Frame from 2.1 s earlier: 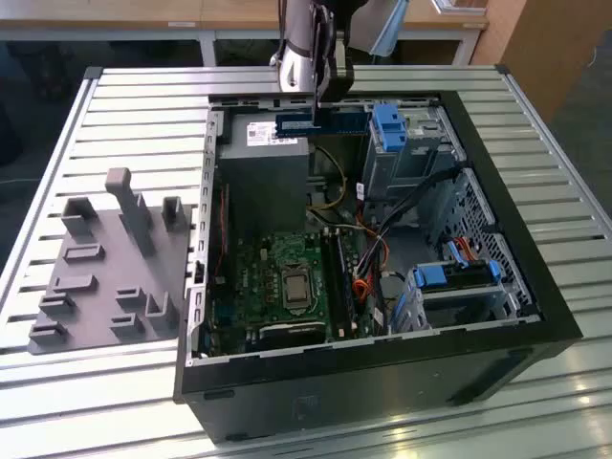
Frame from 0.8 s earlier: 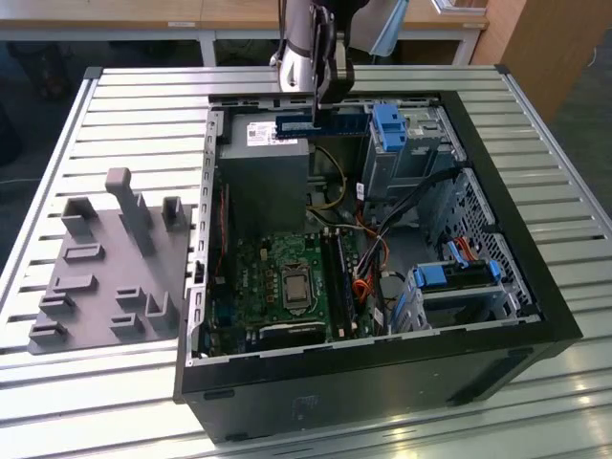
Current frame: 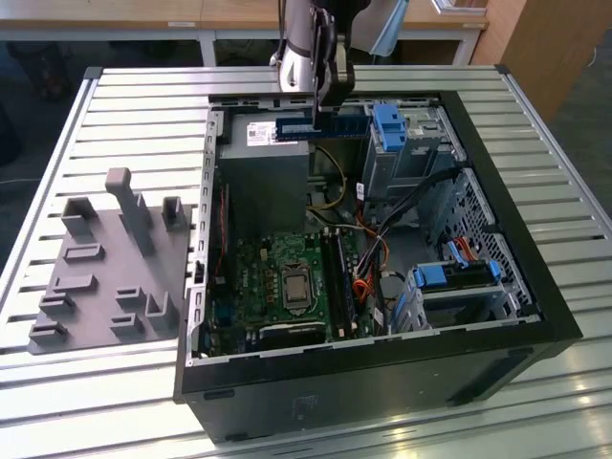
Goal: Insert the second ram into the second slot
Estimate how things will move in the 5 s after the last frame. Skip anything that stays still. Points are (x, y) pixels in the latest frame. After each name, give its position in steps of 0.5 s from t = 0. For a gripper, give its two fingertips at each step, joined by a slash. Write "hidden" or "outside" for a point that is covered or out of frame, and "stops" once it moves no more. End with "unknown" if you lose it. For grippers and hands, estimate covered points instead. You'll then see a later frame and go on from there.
blue RAM stick: (322, 129) (323, 130) (323, 131) (324, 132) (324, 134) (325, 137) (325, 140) (325, 142) (326, 144) stops
gripper: (314, 158)/(315, 160) (315, 159)/(315, 161) (315, 160)/(315, 161) (315, 160)/(315, 162) (315, 163)/(315, 164) (315, 163)/(316, 165) (316, 165)/(316, 167) (316, 169)/(317, 171) (316, 171)/(317, 173) stops

